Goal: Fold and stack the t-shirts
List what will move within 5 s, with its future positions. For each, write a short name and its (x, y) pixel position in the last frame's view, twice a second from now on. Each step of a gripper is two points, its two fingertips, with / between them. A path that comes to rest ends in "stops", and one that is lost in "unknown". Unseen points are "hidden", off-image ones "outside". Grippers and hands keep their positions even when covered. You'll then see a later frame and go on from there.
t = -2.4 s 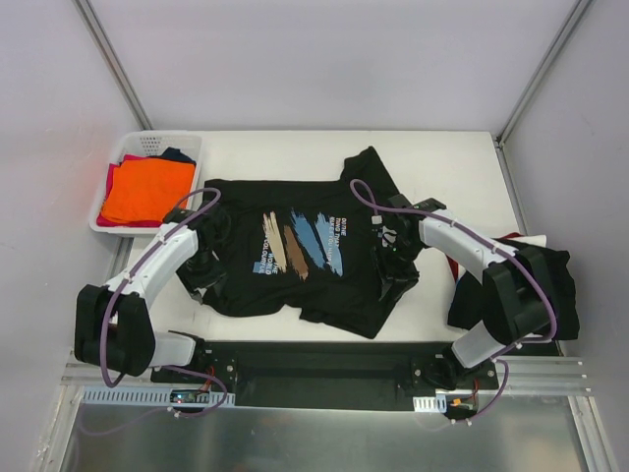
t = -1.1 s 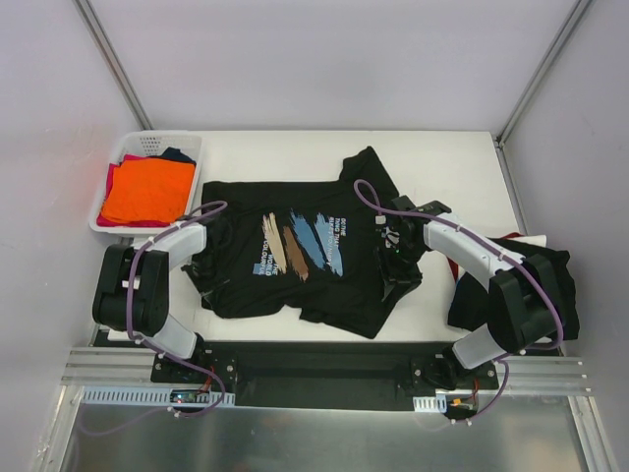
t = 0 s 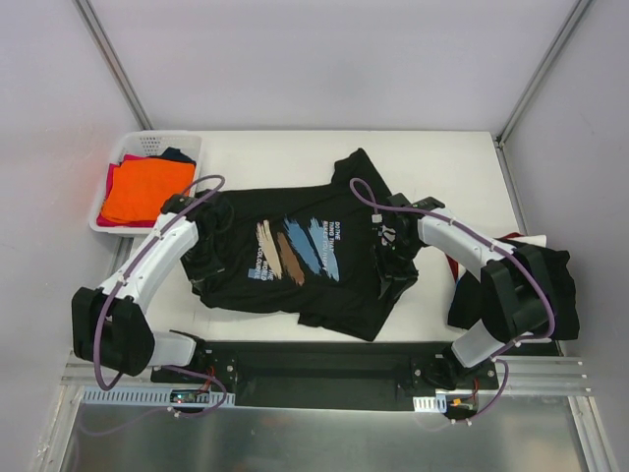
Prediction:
black t-shirt with brushstroke print: (303, 251) (303, 251) (296, 256) (296, 256) (297, 256) (313, 250) (320, 247) stops
robot's left gripper: (202, 291)/(203, 290) (199, 292)/(202, 291) (197, 324)/(226, 319) (216, 278)/(248, 272) (217, 282)/(249, 277) (220, 276)/(252, 271) (227, 259)/(259, 254) (220, 291)/(252, 287) (238, 280)/(244, 278) (234, 283)/(235, 283) (227, 291)/(227, 291)
robot's right gripper: (379, 296)/(392, 296) (378, 295)/(392, 295) (374, 290)/(387, 289) (363, 268)/(363, 268) (337, 260)/(337, 260) (359, 245)/(359, 245) (367, 237)/(368, 238) (362, 237)/(368, 240) (364, 257)/(370, 259) (361, 261)/(368, 263) (362, 262)/(368, 264)

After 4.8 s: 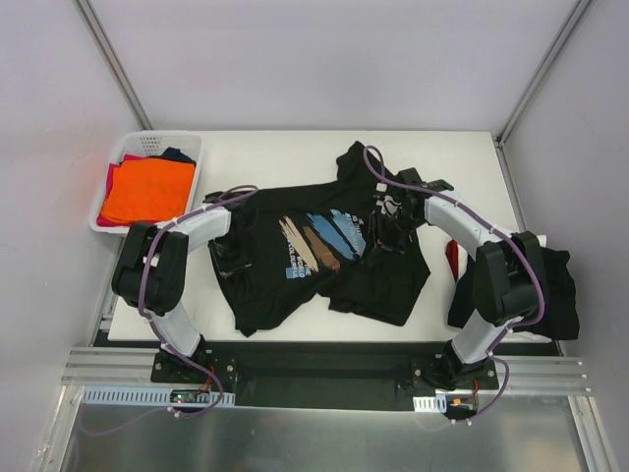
black t-shirt with brushstroke print: (320, 247) (316, 248) (313, 249) (313, 249) (313, 249) (313, 249) (313, 250) (308, 250) stops
robot's left gripper: (233, 285)/(234, 285) (214, 297)/(215, 297) (200, 292)/(201, 292) (231, 290)/(232, 290) (229, 306)/(230, 305) (219, 317)/(220, 317) (212, 325)/(212, 325) (194, 322)/(194, 321) (192, 288)/(192, 287) (226, 272)/(227, 272) (225, 274)/(226, 274)
robot's right gripper: (362, 262)/(368, 264) (362, 264)/(368, 266) (362, 264)/(369, 266) (362, 264)/(368, 266) (361, 264)/(368, 266) (361, 265)/(368, 267) (364, 268)/(371, 270) (366, 271)/(373, 273) (363, 271)/(375, 274) (346, 305)/(360, 303) (328, 319)/(341, 316)

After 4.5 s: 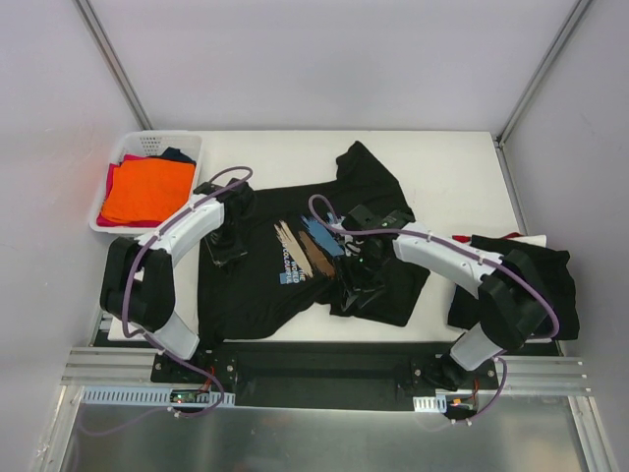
robot's left gripper: (226, 272)/(227, 272) (224, 276)/(225, 276) (218, 272)/(219, 272) (219, 273)/(220, 273) (223, 265)/(223, 265) (226, 260)/(226, 260) (228, 258)/(229, 258) (248, 214)/(248, 214) (251, 228)/(252, 228) (256, 228)/(257, 228) (256, 222)/(257, 222)
robot's right gripper: (344, 308)/(358, 305) (326, 317)/(340, 314) (325, 305)/(325, 305) (335, 304)/(335, 304) (366, 335)/(366, 335) (390, 357)/(394, 356) (383, 328)/(394, 325) (366, 239)/(366, 239) (346, 218)/(346, 218) (351, 218)/(351, 218) (358, 214)/(358, 214)

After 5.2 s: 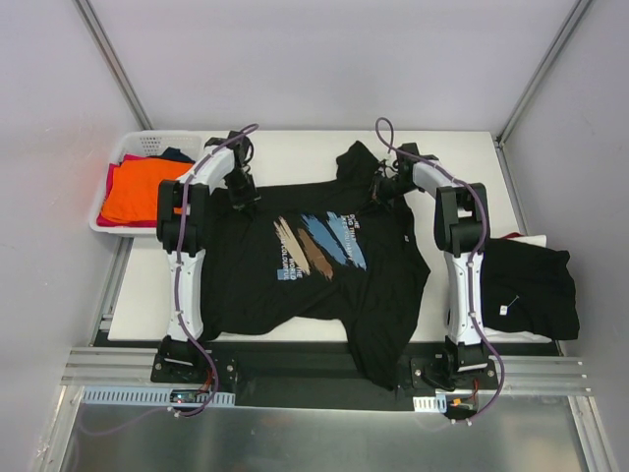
black t-shirt with brushstroke print: (313, 259) (313, 252) (313, 248) (310, 243) (305, 240) stops
robot's left gripper: (255, 218)/(255, 218) (250, 208)/(251, 207) (251, 202)/(252, 202) (250, 197)/(251, 197) (248, 189)/(250, 189) (212, 275)/(244, 261) (200, 284)/(230, 266) (189, 302)/(217, 279) (193, 311)/(215, 288) (197, 296)/(199, 294) (206, 292)/(211, 288)
robot's right gripper: (357, 213)/(357, 213) (369, 196)/(369, 196) (376, 188)/(376, 188) (383, 177)/(383, 177) (383, 195)/(383, 195) (369, 271)/(384, 281) (383, 307)/(401, 316) (387, 315)/(405, 323) stops

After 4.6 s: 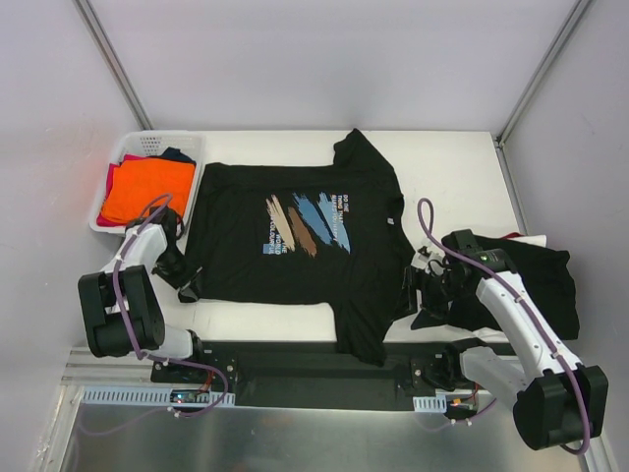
robot's left gripper: (196, 297)/(200, 293) (208, 294)/(215, 290) (198, 298)/(207, 292) (194, 292)/(203, 285) (190, 288)/(200, 281) (189, 288)/(198, 282) (190, 288)/(199, 282) (190, 288)/(199, 282) (190, 288)/(199, 282) (189, 288)/(195, 284) (174, 302)/(194, 288)
robot's right gripper: (392, 319)/(411, 326) (390, 316)/(407, 324) (388, 336)/(406, 345) (381, 343)/(398, 351) (374, 346)/(387, 351) (377, 348)/(380, 349) (379, 352)/(383, 353) (383, 359)/(387, 361) (383, 364)/(387, 365) stops

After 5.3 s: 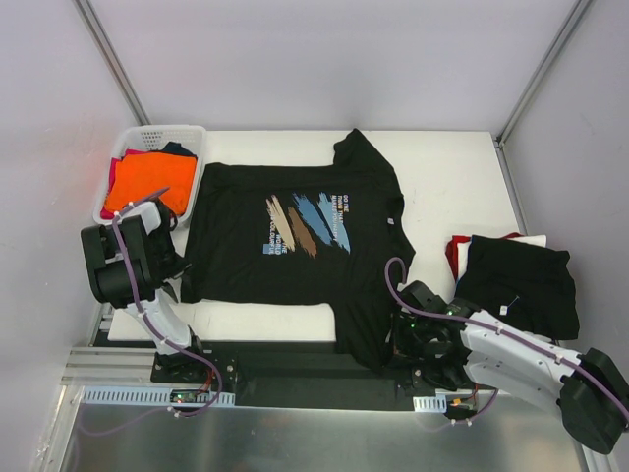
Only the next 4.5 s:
black t-shirt with brushstroke print: (304, 240) (303, 241) (303, 241) (303, 238) (305, 234) (308, 228) (308, 222) (307, 218) (306, 214) (305, 209)
white laundry basket with clothes: (150, 176) (150, 176) (150, 176) (152, 173) (152, 172) (152, 172) (152, 168) (153, 166) stops
robot's left gripper: (175, 301)/(188, 293) (180, 299)/(189, 294) (185, 297)/(185, 297) (182, 278)/(183, 277) (185, 262)/(186, 261) (194, 243)/(195, 242) (198, 230)/(199, 230) (198, 228)/(199, 228) stops
robot's right gripper: (383, 365)/(383, 365) (383, 362)/(383, 362) (384, 362)/(384, 362) (378, 341)/(378, 341) (393, 305)/(393, 305) (401, 283)/(401, 283) (403, 258)/(403, 258) (409, 236)/(409, 236) (406, 227)/(406, 227) (407, 212)/(407, 212)

